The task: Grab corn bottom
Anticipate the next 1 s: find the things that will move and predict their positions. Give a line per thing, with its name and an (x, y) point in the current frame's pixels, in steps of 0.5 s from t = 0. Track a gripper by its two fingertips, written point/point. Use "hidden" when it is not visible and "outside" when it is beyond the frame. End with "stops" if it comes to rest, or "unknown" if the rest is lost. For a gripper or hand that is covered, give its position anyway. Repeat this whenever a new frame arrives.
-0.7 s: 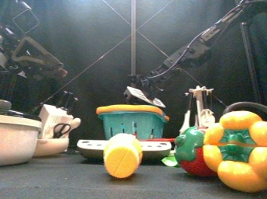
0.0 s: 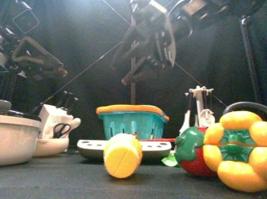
robot's right gripper: (117, 60)/(128, 78) (125, 88)/(133, 111) (131, 103)/(136, 127)

